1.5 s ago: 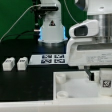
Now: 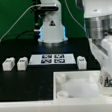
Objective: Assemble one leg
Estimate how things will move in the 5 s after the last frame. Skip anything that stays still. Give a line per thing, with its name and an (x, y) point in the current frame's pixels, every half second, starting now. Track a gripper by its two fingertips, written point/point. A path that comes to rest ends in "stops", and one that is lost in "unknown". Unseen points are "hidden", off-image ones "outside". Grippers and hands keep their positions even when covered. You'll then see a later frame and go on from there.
gripper: (107, 78)/(111, 83) (108, 76)/(111, 85) (96, 78)/outside (93, 80)/outside (99, 80)/outside (101, 79)/(111, 82) (107, 79)/(110, 84) (104, 77)/outside (94, 80)/outside (91, 83)/outside (95, 82)/(111, 83)

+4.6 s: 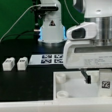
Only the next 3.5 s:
gripper: (91, 83)/outside (97, 82)/(111, 83) (99, 81)/(109, 84) (103, 80)/(107, 85) (105, 80)/(105, 85) (105, 78)/(106, 88) (103, 68)/outside (104, 60)/outside

